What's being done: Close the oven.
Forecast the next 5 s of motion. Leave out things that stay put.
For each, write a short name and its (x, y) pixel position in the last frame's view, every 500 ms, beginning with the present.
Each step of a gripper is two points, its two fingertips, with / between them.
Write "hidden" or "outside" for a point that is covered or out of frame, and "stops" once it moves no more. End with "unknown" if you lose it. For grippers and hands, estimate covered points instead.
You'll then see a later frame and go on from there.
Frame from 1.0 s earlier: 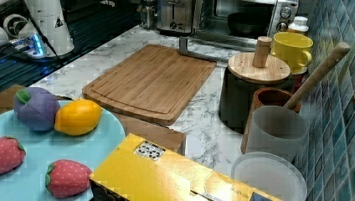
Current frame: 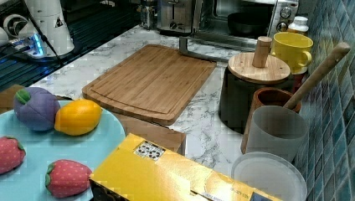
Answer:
toaster oven door: (224, 48) (224, 48) (224, 48) (224, 48) (224, 48) (224, 48) (224, 47) (224, 46) (224, 44) (228, 34) (231, 25)
robot gripper: outside outside (206, 49)/(210, 46) (204, 57)/(208, 54) (205, 58)/(209, 55) (207, 59)/(210, 57) (208, 59)/(210, 57) (206, 57)/(209, 55) (205, 54)/(208, 53) outside outside

